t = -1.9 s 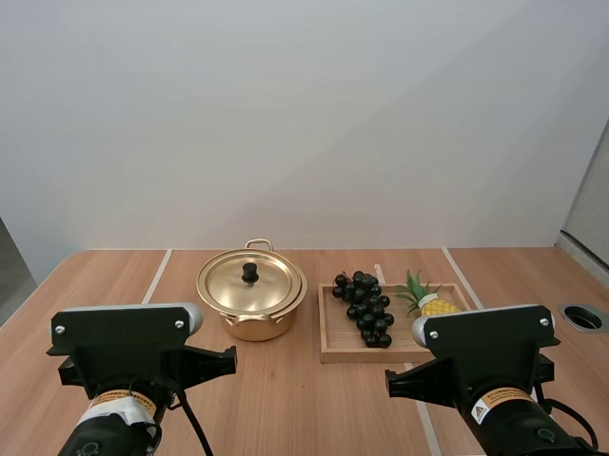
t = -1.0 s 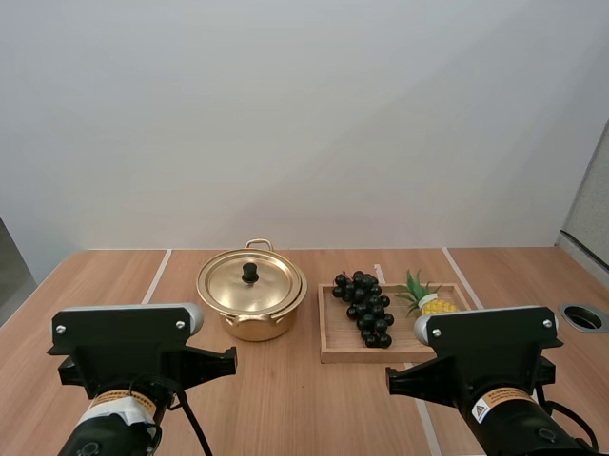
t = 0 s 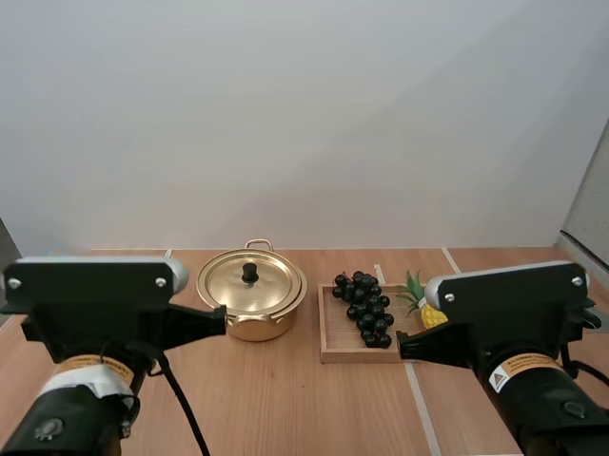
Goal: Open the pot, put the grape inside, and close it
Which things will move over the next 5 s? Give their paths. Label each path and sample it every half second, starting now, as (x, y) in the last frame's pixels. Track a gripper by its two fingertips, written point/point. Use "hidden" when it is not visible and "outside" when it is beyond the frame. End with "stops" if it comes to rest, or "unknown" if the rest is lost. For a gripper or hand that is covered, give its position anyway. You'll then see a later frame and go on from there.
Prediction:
robot's left gripper: (156, 276)/(156, 276) (64, 110)/(64, 110) outside (58, 25)/(58, 25) (150, 87)/(160, 90) (134, 100)/(205, 118) (196, 171)/(245, 186) (222, 226)/(261, 239) (251, 238)/(287, 253) (243, 253)/(277, 270) (242, 248)/(275, 265)
robot's right gripper: (457, 299)/(457, 299) (520, 157)/(520, 157) outside outside (501, 25)/(501, 25) (472, 41)/(558, 24) (443, 108)/(515, 97) (424, 132)/(490, 127) stops

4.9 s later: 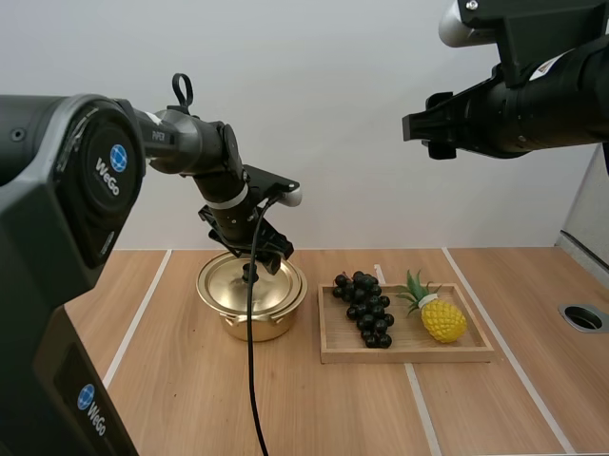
gold pot lid with black knob: (249, 282) (249, 282) (250, 283) (249, 282) (247, 258) (229, 118) hidden hidden hidden hidden hidden
robot's left gripper: (244, 253)/(277, 270) (236, 254)/(268, 271) (236, 265)/(268, 281) (246, 271)/(259, 276) (245, 254)/(258, 260) (227, 112)/(244, 120) outside outside outside outside outside
robot's right gripper: (424, 133)/(490, 127) (424, 134)/(489, 128) (424, 134)/(489, 127) (422, 134)/(487, 128) (421, 135)/(486, 129) (411, 141)/(475, 137) (381, 183)/(435, 183) (345, 233)/(391, 234) (349, 258)/(392, 255) (353, 272)/(394, 267) (346, 286)/(384, 279)

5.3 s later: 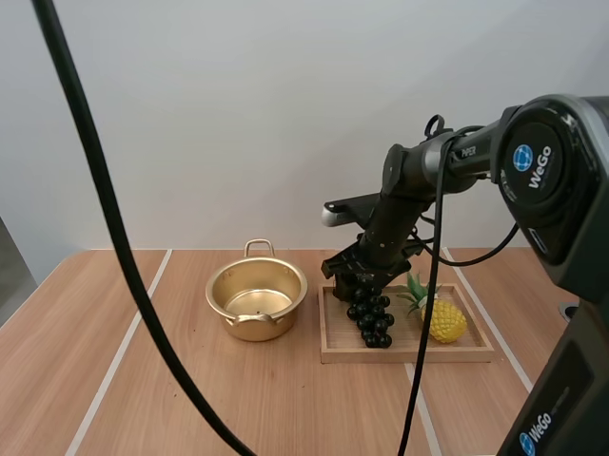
bunch of dark grapes: (364, 307) (364, 307) (364, 307) (364, 307) (364, 306) (363, 304) (365, 288) (369, 263) (363, 210) (333, 169) (283, 181)
robot's right gripper: (341, 294)/(379, 285) (346, 295)/(383, 284) (345, 302)/(381, 292) (345, 313)/(381, 303) (345, 314)/(381, 304) (351, 315)/(375, 308) (354, 308)/(374, 303) (365, 250)/(374, 247) (374, 209)/(382, 206) (337, 134)/(344, 132) (261, 169)/(268, 167)

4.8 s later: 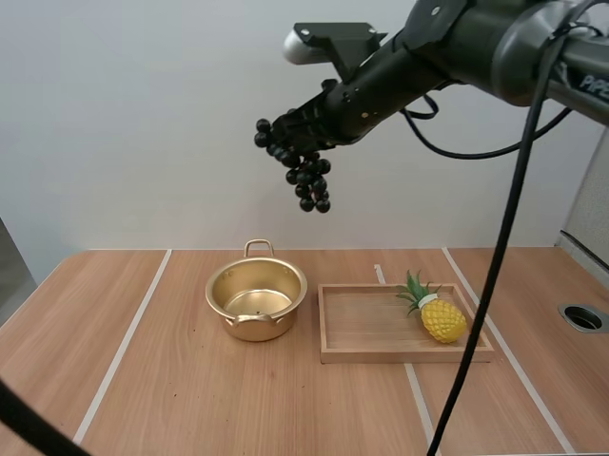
bunch of dark grapes: (297, 162) (262, 211) (258, 246) (260, 269) (260, 286) (259, 292) (258, 298) stops
robot's right gripper: (294, 146)/(301, 145) (252, 199)/(258, 197) (257, 235)/(262, 234) (259, 257)/(264, 255) (270, 287)/(275, 284) (274, 295)/(278, 292) (264, 303)/(268, 300) (247, 310)/(277, 295) (236, 279)/(269, 264) (257, 201)/(296, 186) (334, 67)/(334, 67)

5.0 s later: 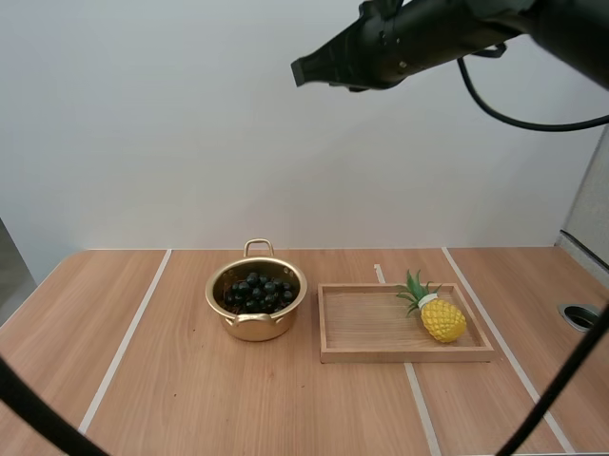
gold pot lid with black knob: hidden hidden hidden (206, 88) (227, 190) (240, 245) (247, 271) (251, 278) (254, 280) stops
robot's left gripper: outside outside outside (200, 85)/(221, 94) (221, 179)/(237, 188) (239, 232)/(252, 240) (246, 257)/(257, 265) (251, 262)/(262, 269) (253, 265)/(263, 272) (256, 272)/(267, 278) (248, 271)/(276, 288)
robot's right gripper: (330, 75)/(331, 75) outside outside outside outside outside outside stops

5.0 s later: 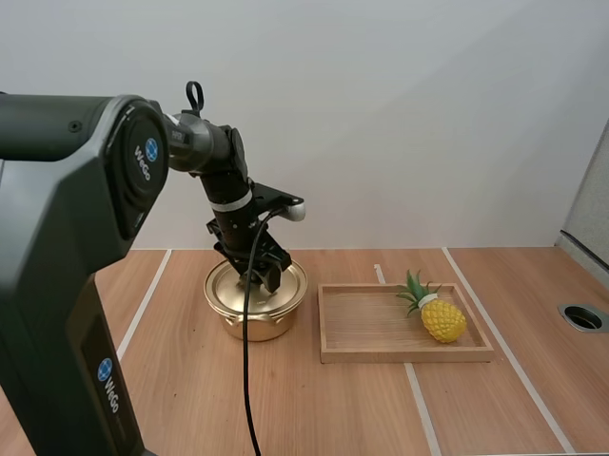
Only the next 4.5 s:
robot's left gripper: (247, 271)/(276, 288) (242, 217)/(274, 234) outside/(254, 22) outside outside outside (139, 225)/(139, 225) (165, 325)/(166, 325) stops
robot's right gripper: outside outside outside outside outside (583, 42)/(583, 42) (467, 235)/(467, 235) (442, 337)/(442, 337) stops

